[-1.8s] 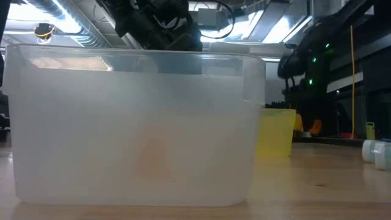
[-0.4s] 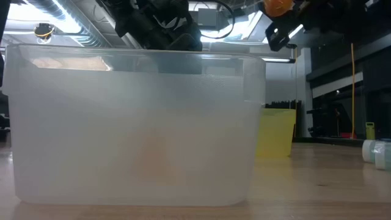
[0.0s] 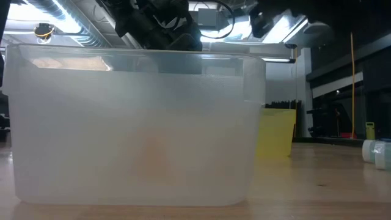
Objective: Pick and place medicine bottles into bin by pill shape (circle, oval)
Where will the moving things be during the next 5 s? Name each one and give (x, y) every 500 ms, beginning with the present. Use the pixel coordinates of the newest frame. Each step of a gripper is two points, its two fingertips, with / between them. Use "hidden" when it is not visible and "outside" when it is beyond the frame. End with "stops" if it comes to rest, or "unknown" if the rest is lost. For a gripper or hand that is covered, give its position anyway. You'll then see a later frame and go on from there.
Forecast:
orange pill bottle: hidden (206, 0) (195, 0) (192, 12) (189, 113) hidden hidden hidden hidden hidden hidden
left gripper: (192, 104)/(205, 98) (191, 103)/(203, 97) (186, 101)/(199, 95) (186, 101)/(199, 95) (186, 101)/(199, 95) (185, 99)/(197, 93) (185, 98)/(197, 92) (188, 95)/(200, 89) (191, 92)/(203, 87) stops
right gripper: outside (191, 0)/(221, 0) (177, 0)/(214, 0) (171, 0)/(215, 0) (162, 0)/(219, 0) (186, 3)/(235, 3) (252, 56)/(264, 78) (259, 85)/(274, 96) (261, 103)/(279, 111) (257, 110)/(276, 121) (256, 123)/(278, 133)

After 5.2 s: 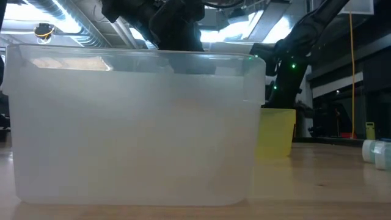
yellow plastic bin: (261, 133) (251, 129) (244, 133) (244, 133) (244, 133) (244, 133) (244, 133) (246, 133) (253, 133) (259, 133) (261, 133)
left gripper: (192, 92)/(205, 87) (192, 92)/(205, 87) (192, 92)/(205, 87) (192, 92)/(205, 87) (192, 91)/(205, 86) (192, 90)/(205, 86) (164, 103)/(178, 99) (166, 116)/(180, 112) (182, 116)/(194, 111) (191, 111)/(204, 106) (201, 101)/(213, 96)
right gripper: (257, 130)/(281, 138) (264, 128)/(290, 134) (261, 119)/(280, 125) (252, 107)/(263, 110) (252, 109)/(261, 112) (252, 114)/(260, 117) (258, 77)/(264, 80) (263, 28)/(268, 31) outside outside outside

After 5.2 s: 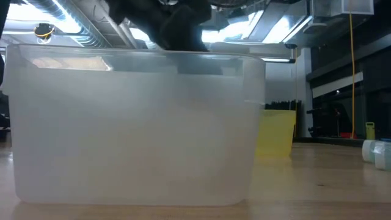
yellow plastic bin: (261, 133) (261, 133) (261, 133) (261, 133) (261, 133) (261, 133) (261, 133) (261, 133) (259, 133) (255, 133) (251, 133)
left gripper: (205, 97)/(217, 92) (223, 101)/(235, 97) (211, 108)/(223, 103) (202, 114)/(214, 110) (195, 118)/(207, 115) (206, 114)/(218, 110) (216, 111)/(229, 107) (208, 116)/(221, 113) (203, 117)/(215, 115) (198, 118)/(210, 116) (192, 118)/(205, 116)

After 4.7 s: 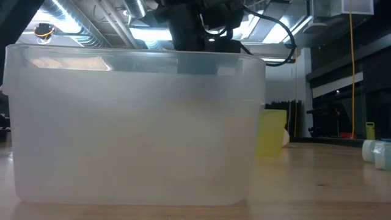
yellow plastic bin: (253, 133) (250, 133) (248, 133) (245, 133) (252, 133) stops
left gripper: (195, 118)/(208, 116) (190, 118)/(203, 117) (185, 118)/(198, 117) (180, 118)/(192, 117) (187, 116)/(199, 115) (189, 116)/(201, 115) (184, 111)/(196, 109) (160, 84)/(169, 82) (135, 57)/(141, 54) (115, 45)/(119, 42) (113, 69)/(118, 67)

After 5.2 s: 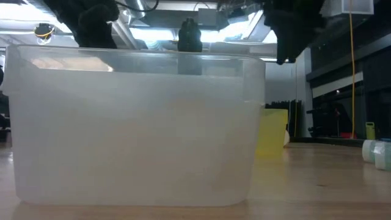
left gripper: (114, 73)/(119, 71) (116, 75)/(122, 72) (116, 75)/(122, 72) (116, 75)/(122, 72) (117, 74)/(122, 71) (117, 72)/(123, 70) (115, 78)/(122, 75) (113, 86)/(121, 81) (105, 98)/(114, 92) (90, 104)/(100, 98) (82, 107)/(92, 101)
right gripper: (279, 64)/(292, 62) (281, 79)/(285, 79) (275, 104)/(287, 105) (270, 128)/(290, 131) (272, 135)/(291, 136) (276, 138)/(292, 137) (278, 127)/(289, 126) (276, 114)/(283, 112) (269, 105)/(274, 107) (269, 111)/(276, 114) (271, 125)/(282, 128)

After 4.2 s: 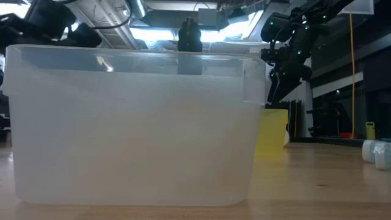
orange pill bottle with white cap: (280, 137) (280, 137) (281, 137) (281, 137) (282, 137) (284, 137) (285, 137) (285, 137) (283, 118) (236, 49) (182, 11)
left gripper: (95, 103)/(104, 97) (87, 105)/(97, 99) (78, 108)/(90, 102) (70, 110)/(82, 105) (82, 103)/(95, 98) (83, 101)/(95, 96) (85, 99)/(97, 94) stops
right gripper: (268, 103)/(272, 106) (270, 117)/(279, 120) (272, 131)/(285, 133) (275, 145)/(291, 147) (277, 145)/(291, 147) (281, 145)/(290, 148) (283, 145)/(289, 148) (283, 145)/(289, 148) (281, 124)/(285, 126) (234, 52)/(233, 48) (183, 13)/(183, 2)

